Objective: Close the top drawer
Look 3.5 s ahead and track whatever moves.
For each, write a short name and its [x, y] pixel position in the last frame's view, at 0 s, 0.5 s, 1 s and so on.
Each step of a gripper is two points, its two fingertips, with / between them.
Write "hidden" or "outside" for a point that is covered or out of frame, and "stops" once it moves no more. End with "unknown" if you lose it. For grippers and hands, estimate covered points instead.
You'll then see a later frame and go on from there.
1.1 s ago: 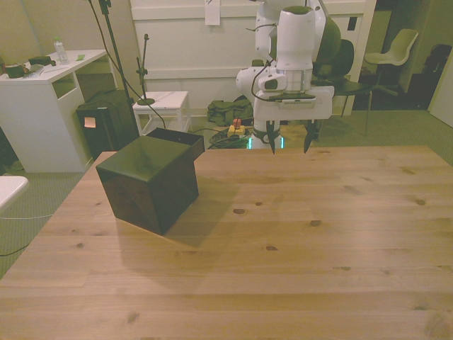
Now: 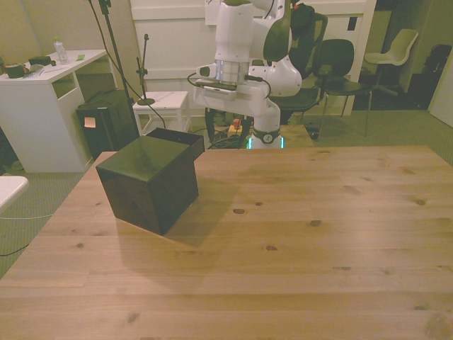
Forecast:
gripper: [215, 140]/[240, 146] [204, 138]/[228, 145] [206, 134]/[227, 141] [209, 132]/[218, 135] [201, 138]/[202, 138] [186, 143]/[186, 143] [181, 151]/[181, 151] [205, 153]/[205, 153]

